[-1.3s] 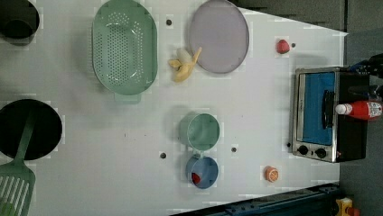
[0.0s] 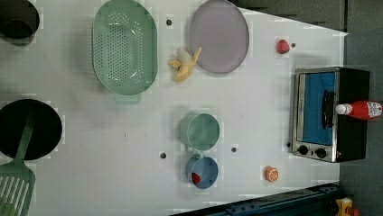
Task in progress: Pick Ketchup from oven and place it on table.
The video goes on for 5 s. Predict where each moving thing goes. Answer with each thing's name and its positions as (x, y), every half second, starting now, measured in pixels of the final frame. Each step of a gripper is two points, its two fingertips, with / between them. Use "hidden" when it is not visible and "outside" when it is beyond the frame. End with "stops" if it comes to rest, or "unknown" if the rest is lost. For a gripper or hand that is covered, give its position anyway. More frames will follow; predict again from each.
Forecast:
red ketchup bottle: (361, 110) (361, 110) (361, 110) (361, 110) (361, 110) (365, 109) (374, 99) (375, 82) (341, 80) (297, 96) (273, 107)
black robot gripper: outside outside outside (375, 98)/(375, 124) (369, 99)/(369, 121) (369, 100)/(369, 120) outside (367, 60)/(381, 87) (334, 65)/(352, 89) (287, 84)/(307, 102) (266, 95)/(284, 110)

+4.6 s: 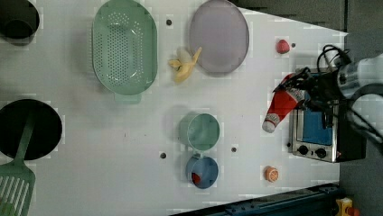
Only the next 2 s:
red ketchup bottle: (285, 101) (268, 109) (252, 116) (244, 121) (244, 121)
black robot gripper: (275, 90)/(295, 106) (262, 97)/(280, 112) (252, 100)/(267, 118) (276, 89)/(289, 113) (312, 75)/(324, 103)

